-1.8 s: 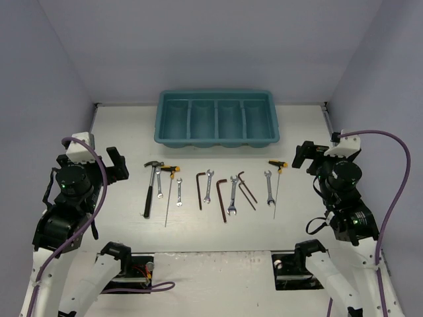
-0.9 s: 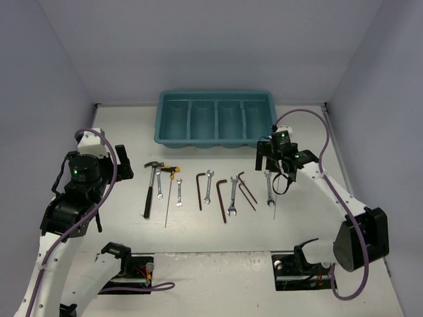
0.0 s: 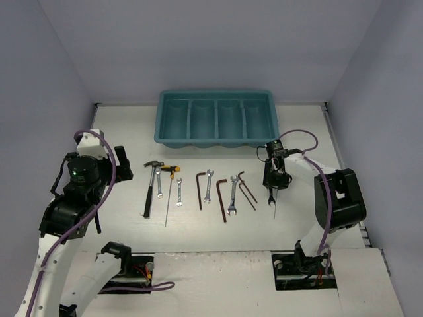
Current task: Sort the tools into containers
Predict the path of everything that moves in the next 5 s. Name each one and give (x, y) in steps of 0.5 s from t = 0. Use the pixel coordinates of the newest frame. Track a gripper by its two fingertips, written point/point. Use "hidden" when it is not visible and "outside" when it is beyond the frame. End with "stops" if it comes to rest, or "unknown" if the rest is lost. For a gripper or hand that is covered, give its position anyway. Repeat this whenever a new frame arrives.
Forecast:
medium silver wrench: (270, 188) (269, 188) (269, 188) (269, 188) (263, 179) (259, 137) (256, 112) (252, 125) hidden (253, 128) (253, 128)
robot's left gripper: (97, 165)/(127, 161) (99, 165)/(129, 161) (99, 165)/(130, 161) (100, 164)/(130, 161) (101, 164)/(131, 161) (101, 165)/(132, 161) (104, 167)/(134, 163) (107, 169)/(137, 165) (106, 165)/(135, 161) stops
robot's right gripper: (268, 187)/(277, 189) (265, 186)/(274, 187) (265, 184)/(272, 185) (265, 185)/(271, 186) (263, 185)/(266, 185) (255, 119)/(259, 119) (253, 115)/(255, 115) (250, 111)/(267, 111) (230, 172)/(243, 172) (227, 196)/(238, 197) (230, 194)/(234, 195)

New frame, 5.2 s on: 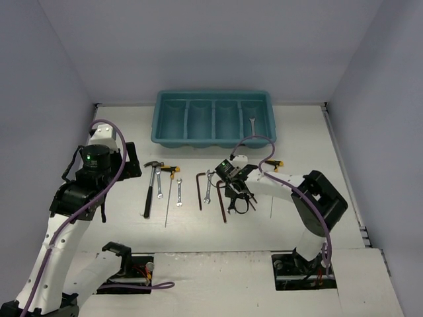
large silver wrench: (233, 194) (254, 121) (253, 119) (252, 126) stops
silver open-end wrench: (209, 186) (209, 186) (209, 186) (209, 186) (209, 186) (209, 186) (209, 186) (215, 177) (211, 179) stops
robot's left gripper: (107, 165)/(137, 161) (107, 166)/(136, 162) (111, 169)/(140, 165) (110, 172)/(139, 167) (110, 173)/(138, 168) (108, 174)/(137, 169) (108, 178)/(136, 172) (108, 180)/(137, 175) (111, 181)/(139, 176) (111, 183)/(139, 178) (110, 185)/(138, 181)
robot's right gripper: (232, 194)/(235, 194) (253, 119)/(257, 120) (253, 119)/(258, 118) (251, 115)/(262, 115) (210, 165)/(221, 165) (206, 183)/(215, 183) (206, 188)/(212, 188) (212, 181)/(215, 181) (254, 113)/(256, 113) (204, 169)/(214, 169) (206, 178)/(215, 179)

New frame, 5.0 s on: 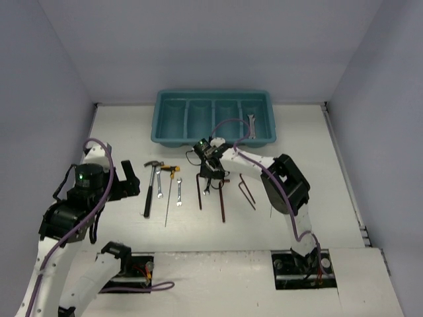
silver open-end wrench: (210, 179) (210, 179) (212, 179) (220, 171) (246, 119) (252, 120) (251, 125) (250, 125) (250, 125) (250, 125) hidden
smallest silver wrench: (179, 192) (179, 192) (179, 192) (179, 192) (179, 192) (179, 192) (179, 192) (179, 192) (179, 192) (182, 190) (202, 155)
robot's left gripper: (110, 185)/(138, 181) (108, 187)/(136, 182) (106, 188)/(135, 183) (108, 188)/(136, 183) (117, 187)/(144, 183) (135, 185)/(161, 179) (156, 184)/(180, 181) (169, 184)/(182, 183) (177, 189)/(183, 189) (182, 188)/(183, 188) (201, 150)/(203, 150)
robot's right gripper: (206, 178)/(214, 179) (207, 179)/(214, 180) (209, 180)/(212, 181) (217, 174)/(220, 174) (251, 113)/(255, 113) (253, 125)/(255, 125) (248, 121)/(259, 119) (259, 114)/(273, 113) (259, 150)/(272, 149) (250, 156)/(263, 154) (218, 162)/(230, 158)

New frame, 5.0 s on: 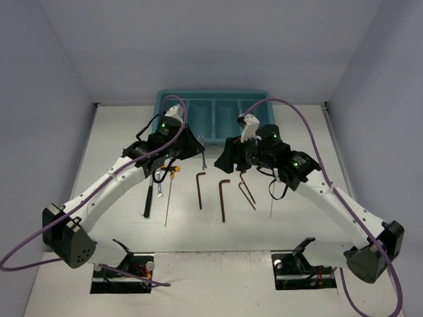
smallest silver wrench: (203, 153) (210, 152) (215, 145) hidden (255, 125) (256, 127) hidden hidden (256, 127) stops
small silver wrench: (159, 184) (159, 184) (159, 184) (159, 184) (159, 184) (159, 184) (161, 184) (168, 179) (181, 164) (182, 161) (210, 139)
robot's left gripper: (202, 150)/(204, 149) (208, 149)/(209, 148) (185, 155)/(201, 149) (148, 172)/(167, 168) (147, 178)/(163, 175) (156, 181)/(163, 181) (160, 181)/(162, 181) (165, 180)/(167, 179) (179, 162)/(181, 161) (182, 158)/(183, 157) (154, 160)/(170, 154)
robot's right gripper: (215, 163)/(227, 159) (205, 159)/(212, 157) (214, 151)/(216, 150) (255, 118)/(257, 119) (250, 122)/(258, 122) (255, 112)/(265, 112) (246, 133)/(257, 132) (216, 153)/(229, 149) (184, 173)/(197, 167) (184, 169)/(186, 168) (216, 145)/(219, 144)

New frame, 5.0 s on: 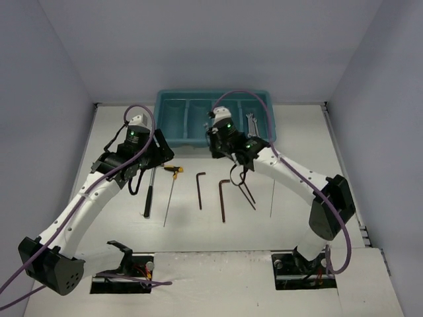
small silver wrench: (210, 139) hidden (253, 123) stops
medium brown hex key: (200, 190) (200, 190) (200, 190) (200, 190) (200, 183) (200, 115) (198, 122) (202, 125) stops
large brown hex key: (223, 199) (223, 199) (223, 199) (223, 199) (223, 199) (223, 199) (223, 199) (223, 199) (223, 199) (224, 199) (220, 181)
robot's left gripper: (157, 160)/(172, 154) (147, 172)/(164, 167) (168, 179)/(184, 175) (197, 191)/(205, 189) (199, 189)/(200, 189) (197, 116)/(199, 116) (191, 129)/(193, 129) (186, 128)/(198, 128) (218, 189)/(231, 189) (220, 202)/(226, 201) (221, 183)/(223, 183)
robot's right gripper: (211, 148)/(213, 148) (254, 118)/(256, 118) (251, 123)/(256, 123) (273, 113)/(284, 114) (275, 141)/(286, 142) (270, 154)/(281, 155) (269, 159)/(282, 160) (268, 161)/(283, 162) (270, 163)/(285, 164) (268, 167)/(283, 167) (266, 170)/(283, 169)

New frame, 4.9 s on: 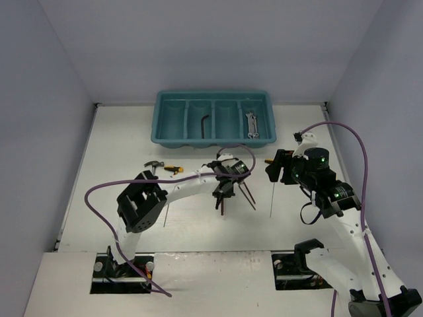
large brown hex key: (223, 192) (197, 117) (195, 121) (201, 125) stops
small brown hex key: (246, 195) (246, 195) (246, 195) (246, 195) (246, 195) (246, 195) (245, 195) (214, 173) (202, 145) (198, 128) (199, 129)
robot's left gripper: (220, 194)/(222, 194) (195, 119)/(197, 119) (193, 126)/(195, 126) (189, 122)/(199, 122) (166, 116)/(180, 115) (151, 144)/(165, 143) (148, 148)/(162, 147) (143, 148)/(158, 147) (132, 166)/(148, 165) (130, 169)/(145, 168) (132, 165)/(147, 164)
robot's right gripper: (266, 169)/(283, 168) (265, 171)/(281, 170) (260, 175)/(277, 174) (244, 185)/(257, 183) (243, 189)/(253, 187) (242, 193)/(247, 191) (240, 196)/(245, 195) (221, 196)/(223, 195) (189, 111)/(191, 111) (197, 123)/(204, 123) (224, 130)/(234, 128)

